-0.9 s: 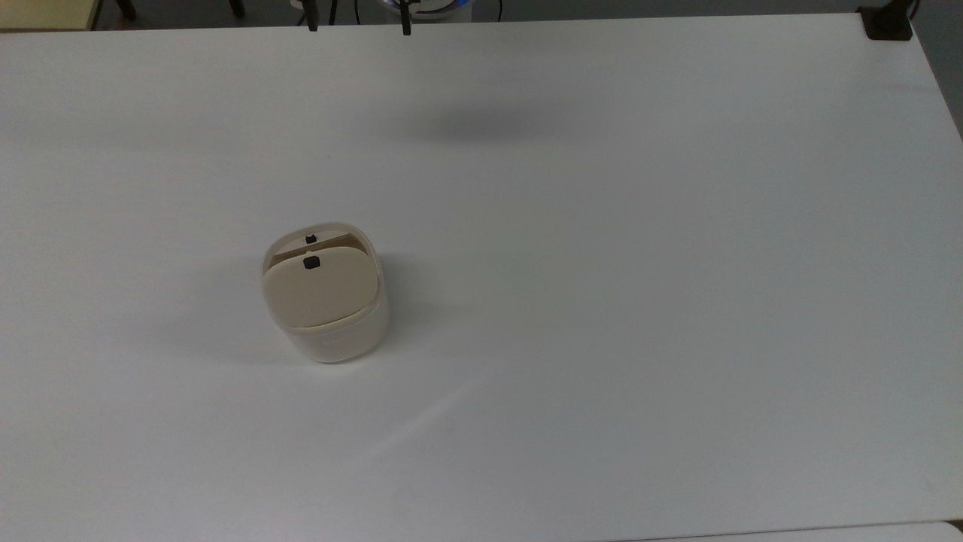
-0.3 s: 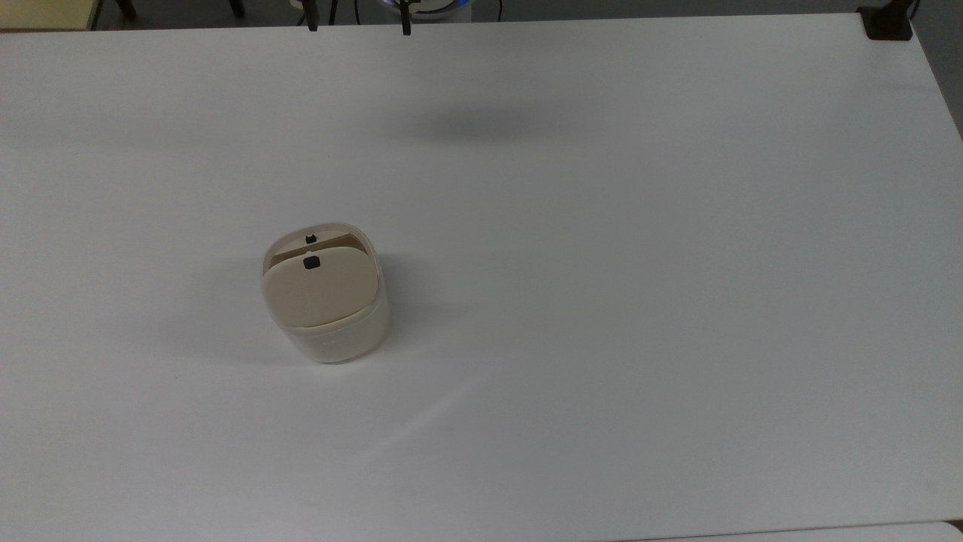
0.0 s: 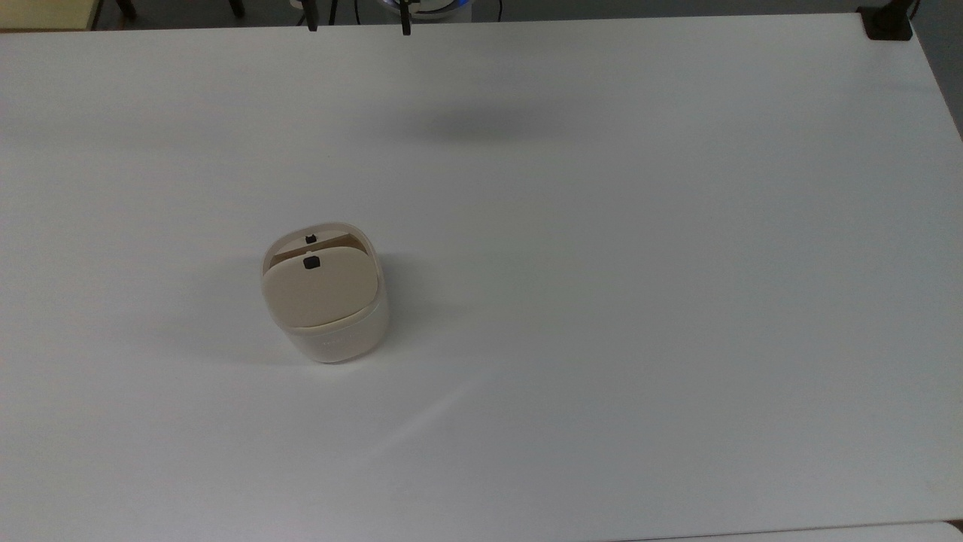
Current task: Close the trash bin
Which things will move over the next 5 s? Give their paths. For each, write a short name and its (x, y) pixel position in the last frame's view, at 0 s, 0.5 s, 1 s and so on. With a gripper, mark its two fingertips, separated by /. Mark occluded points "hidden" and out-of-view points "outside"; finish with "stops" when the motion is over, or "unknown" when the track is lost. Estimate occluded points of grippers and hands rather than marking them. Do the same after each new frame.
gripper: (319, 28)/(403, 31) (318, 43)/(397, 50) (330, 126)/(360, 136) (302, 222)/(302, 222) (307, 278)/(307, 279) (309, 279)/(309, 280) (314, 279)/(315, 279) (310, 248)/(310, 249) (313, 242)/(313, 242) stops

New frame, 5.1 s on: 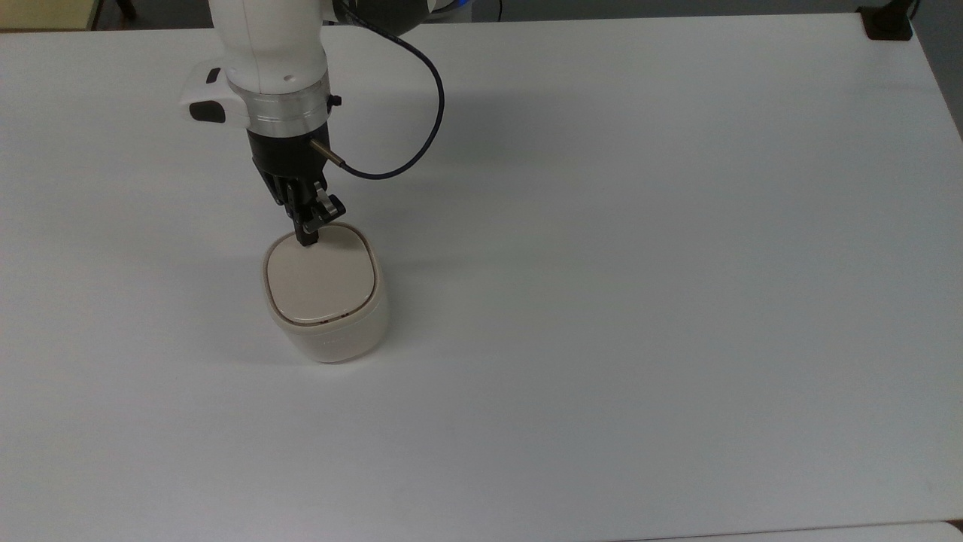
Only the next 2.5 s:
gripper: (310, 240)/(311, 240) (312, 242)/(312, 243) (305, 183)/(305, 184) (327, 30)/(369, 53) outside/(414, 17) (318, 23)/(403, 30)

